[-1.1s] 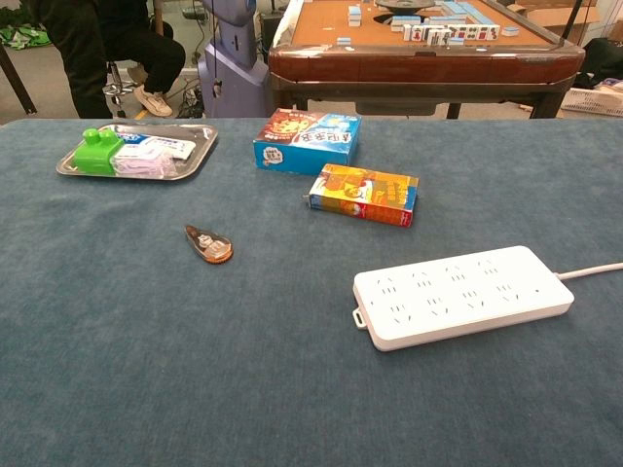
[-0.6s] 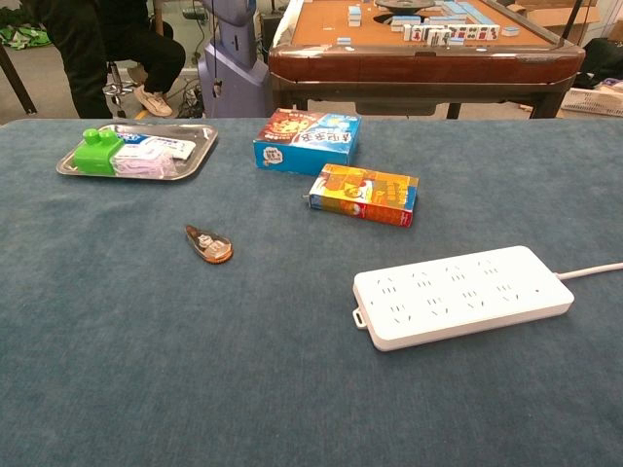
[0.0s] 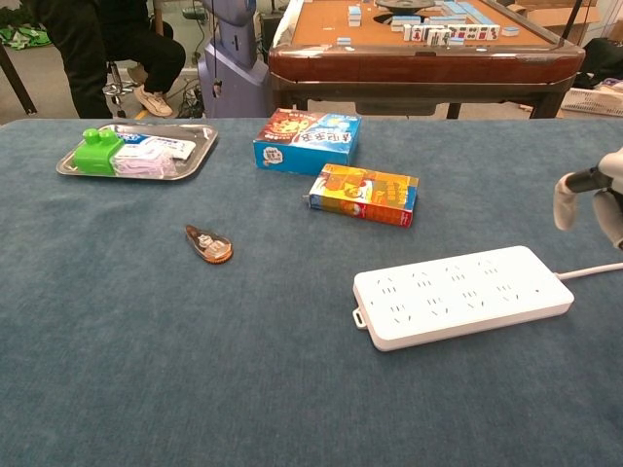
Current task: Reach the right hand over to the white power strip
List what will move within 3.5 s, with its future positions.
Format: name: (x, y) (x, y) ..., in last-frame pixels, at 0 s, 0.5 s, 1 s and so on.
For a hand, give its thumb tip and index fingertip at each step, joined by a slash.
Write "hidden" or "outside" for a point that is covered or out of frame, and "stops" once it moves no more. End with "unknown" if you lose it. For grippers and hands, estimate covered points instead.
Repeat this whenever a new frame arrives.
right robot hand: (601, 196)/(564, 227) (559, 224)/(532, 250) (546, 240)/(523, 265) (542, 246)/(522, 272) (544, 239)/(522, 265) (553, 225)/(525, 249) outside outside

